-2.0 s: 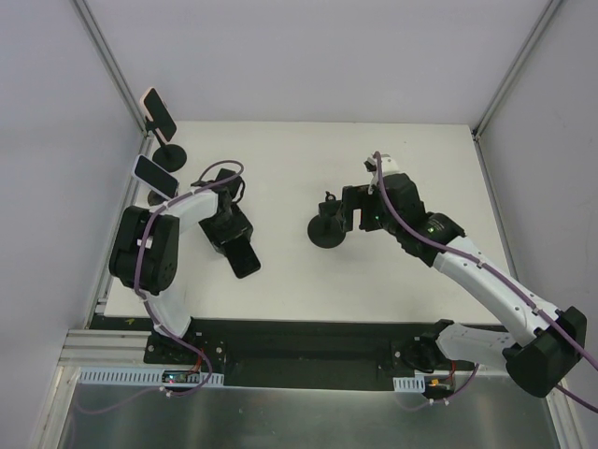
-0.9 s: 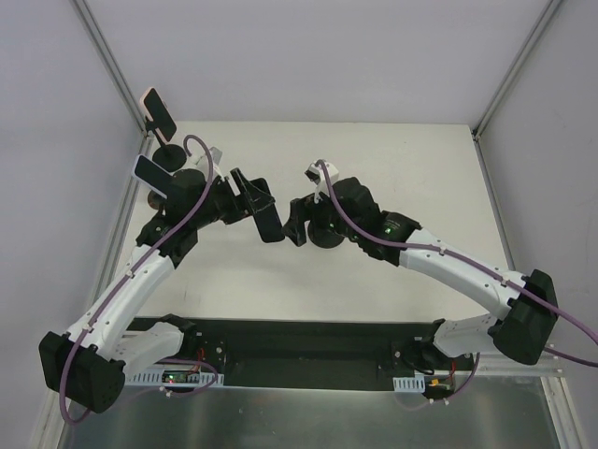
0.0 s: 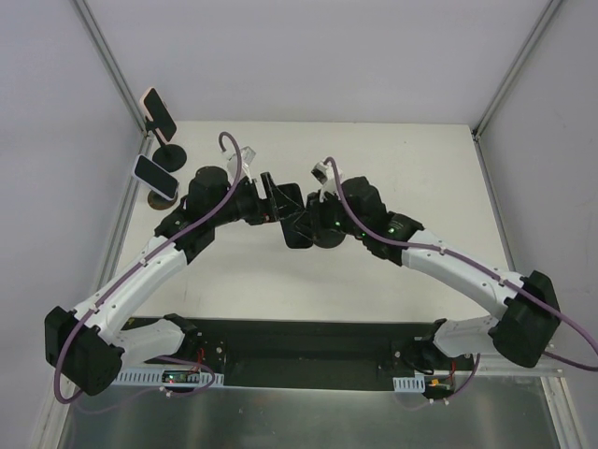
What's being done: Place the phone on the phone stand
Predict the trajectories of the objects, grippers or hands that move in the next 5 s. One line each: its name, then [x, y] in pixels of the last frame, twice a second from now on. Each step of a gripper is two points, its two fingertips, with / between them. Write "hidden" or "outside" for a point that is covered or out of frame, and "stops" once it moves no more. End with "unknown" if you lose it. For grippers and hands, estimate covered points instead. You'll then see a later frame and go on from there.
black phone: [295, 216] [322, 223] [329, 224] [333, 223] [334, 223] [333, 221] [316, 210] [281, 200] [287, 211] [294, 218] [315, 221]
robot's left gripper: [282, 209]/[300, 207] [312, 201]/[312, 210] [305, 191]/[303, 209] [338, 219]/[337, 228] [342, 204]/[341, 207] [341, 203]/[341, 204] [317, 187]/[318, 188] [281, 181]/[284, 183] [289, 194]/[291, 196] [298, 201]/[300, 203] [321, 203]/[322, 205]
robot's right gripper: [292, 225]/[294, 224] [318, 233]/[319, 232] [329, 232]/[330, 231] [330, 234]/[330, 233] [332, 236]/[332, 234] [332, 235]/[332, 233] [338, 226]/[360, 212] [345, 212]/[358, 208] [344, 211]/[351, 209] [344, 209]/[348, 208] [343, 207]/[346, 206]

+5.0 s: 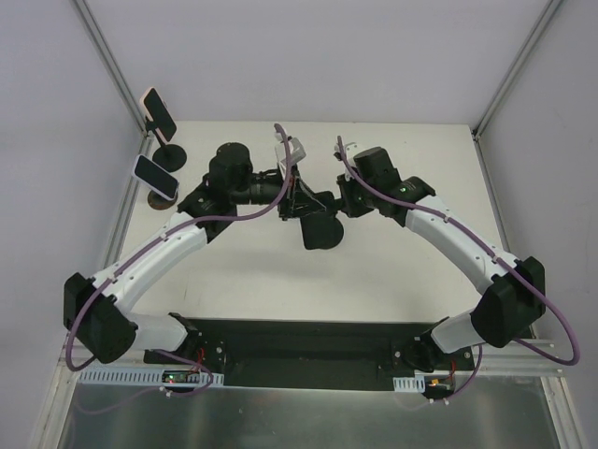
black phone: [318, 221] [340, 222] [335, 214] [336, 216] [337, 218] [338, 216] [326, 214] [318, 208] [326, 205] [330, 201] [321, 196]
black round-base phone stand: [327, 224] [318, 228] [315, 228] [315, 228] [316, 231] [311, 236] [308, 234] [314, 223] [324, 224] [328, 221] [316, 211]
robot's left gripper: [326, 204]/[327, 206] [348, 211]/[347, 213] [342, 200]/[341, 202] [347, 196]/[346, 197] [345, 203]/[344, 204] [345, 202]/[344, 204] [333, 197]/[332, 199] [325, 199]/[327, 201] [333, 196]/[335, 198] [339, 197]/[341, 199] [324, 177]/[326, 179]
robot's right gripper: [342, 207]/[345, 206] [338, 207]/[340, 206] [335, 208]/[337, 207] [338, 206]/[339, 205] [335, 208]/[337, 207] [331, 211]/[332, 210] [329, 209]/[330, 208] [338, 207]/[339, 207] [348, 208]/[349, 208] [353, 213]/[353, 213] [329, 229]/[348, 224]

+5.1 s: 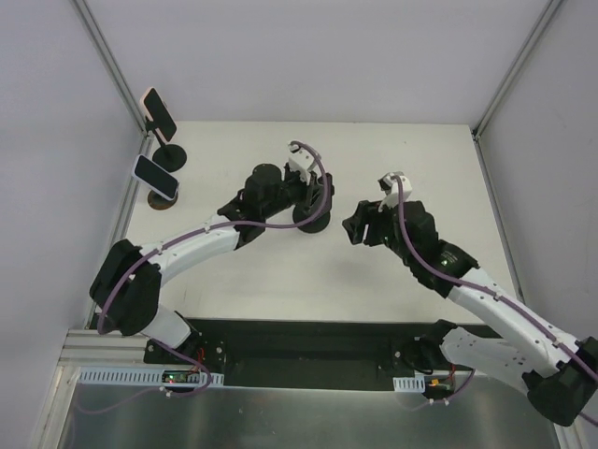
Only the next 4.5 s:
black phone: [319, 195] [300, 237] [300, 246] [301, 244] [302, 242] [282, 233] [216, 212] [162, 210] [144, 207] [141, 208]
black round-base phone stand: [313, 208] [302, 251] [304, 260] [304, 260] [303, 256] [282, 245] [217, 231] [168, 230] [153, 229] [150, 228]
robot's left gripper: [322, 184]/[324, 186] [310, 231]/[311, 233] [312, 236]/[312, 239] [311, 232]/[311, 234] [312, 225]/[314, 228] [285, 216]/[287, 218] [210, 190]/[213, 190] [144, 192]/[147, 192] [121, 181]/[124, 181] [121, 182]/[132, 180]
robot's right gripper: [344, 222]/[364, 218] [321, 242]/[331, 229] [308, 253]/[310, 245] [307, 246]/[310, 241] [309, 242]/[316, 238] [323, 250]/[342, 231] [328, 254]/[348, 237] [329, 258]/[349, 241] stops

